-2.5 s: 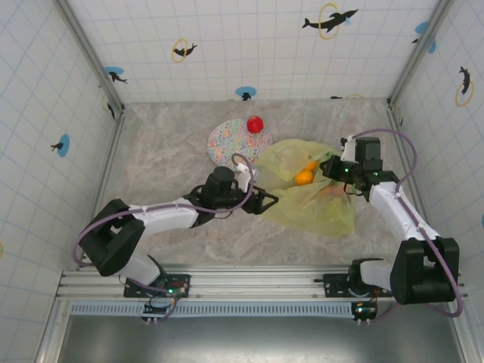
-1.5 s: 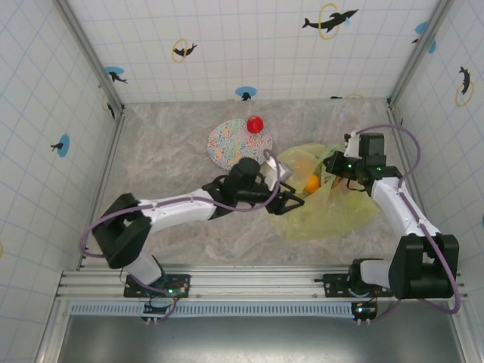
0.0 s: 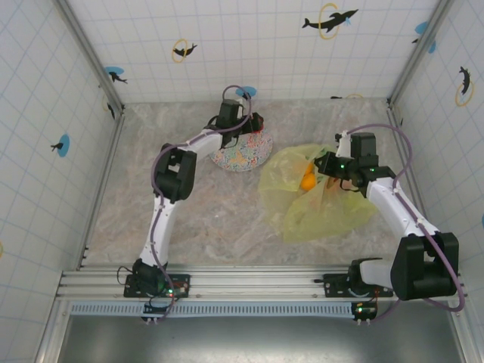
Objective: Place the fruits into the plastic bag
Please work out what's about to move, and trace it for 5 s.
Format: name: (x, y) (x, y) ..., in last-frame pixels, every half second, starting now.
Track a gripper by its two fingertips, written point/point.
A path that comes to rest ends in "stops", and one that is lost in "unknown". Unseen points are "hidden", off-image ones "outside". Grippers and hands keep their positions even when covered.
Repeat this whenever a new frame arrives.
red apple: (255, 124) (253, 125) (251, 126) (244, 128) (265, 195) (286, 202) (294, 189) (302, 175) (304, 182) (295, 200) (294, 202)
robot's left gripper: (245, 125)/(263, 121) (247, 124)/(263, 120) (251, 125)/(262, 122) (241, 126)/(252, 124) (263, 190)/(272, 195) (285, 197)/(294, 204) (300, 177)/(310, 184) (304, 170)/(316, 176) (313, 178)/(325, 182) (310, 186)/(323, 190) (295, 181)/(310, 190)

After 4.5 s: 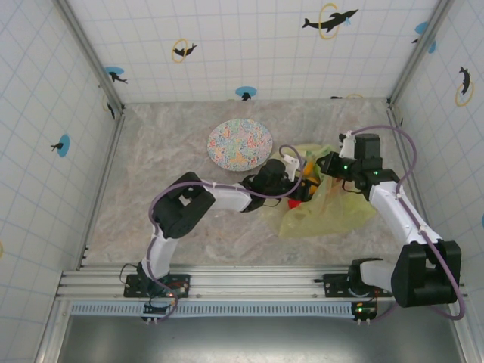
red apple: (295, 200) (294, 202) (293, 202) (293, 202) (293, 202) (293, 202) (315, 188) (311, 183) (308, 178) (305, 173) (304, 174)
yellow plastic bag: (318, 191) (316, 191) (315, 191) (315, 191) (315, 191) (315, 191) (318, 183) (317, 173) (315, 164) (314, 154) (310, 158)
round orange: (310, 185) (309, 186) (309, 187) (309, 187) (309, 187) (309, 187) (306, 184) (304, 170) (302, 157) (300, 144) (300, 149)
yellow-orange mango: (308, 166) (306, 169) (305, 169) (305, 169) (305, 169) (305, 169) (303, 165) (304, 157) (304, 148) (304, 140) (302, 143)
green fruit: (318, 171) (318, 172) (317, 172) (317, 172) (317, 172) (317, 172) (318, 170) (317, 166) (317, 161) (317, 157) (317, 157)
pinkish-red peach: (334, 187) (337, 188) (337, 188) (337, 188) (337, 188) (337, 188) (340, 189) (332, 189) (325, 189) (318, 189) (320, 191)
robot's left gripper: (310, 186)/(323, 190) (295, 181)/(310, 190) (265, 189)/(280, 200) (252, 202)/(267, 206) (264, 208)/(274, 211) (274, 209)/(274, 209) (290, 185)/(290, 185) (290, 165)/(290, 165) (285, 161)/(285, 161) (293, 138)/(293, 138) (284, 143)/(284, 143)
robot's right gripper: (317, 161)/(317, 161) (320, 164)/(320, 164) (320, 165)/(321, 165) (320, 164)/(320, 164) (320, 164)/(320, 164) (321, 164)/(321, 164) (329, 158)/(329, 158) (342, 142)/(343, 142) (334, 157)/(334, 157) (338, 147)/(339, 147) (332, 159)/(333, 160)

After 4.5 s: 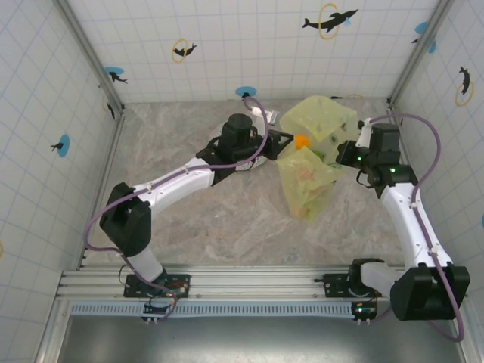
yellow plastic bag: (314, 154) (310, 158) (306, 161) (303, 161) (300, 161) stops
round orange: (300, 144) (300, 149) (299, 155) (297, 157) (294, 160) stops
robot's left gripper: (293, 138)/(293, 138) (284, 144)/(284, 144) (278, 146)/(281, 146) (260, 140)/(278, 146) (236, 139)/(260, 146) (183, 154)/(210, 152) (139, 184)/(163, 171) (137, 198)/(162, 190) (139, 194)/(165, 187) (141, 189)/(166, 184) (141, 189)/(167, 184)
robot's right gripper: (338, 147)/(339, 147) (331, 159)/(333, 160) (328, 157)/(335, 159) (328, 140)/(351, 146) (336, 132)/(362, 139) (366, 139)/(398, 149) (368, 169)/(396, 182) (358, 194)/(384, 205) (347, 193)/(374, 199) (340, 184)/(367, 189) (340, 183)/(367, 188)

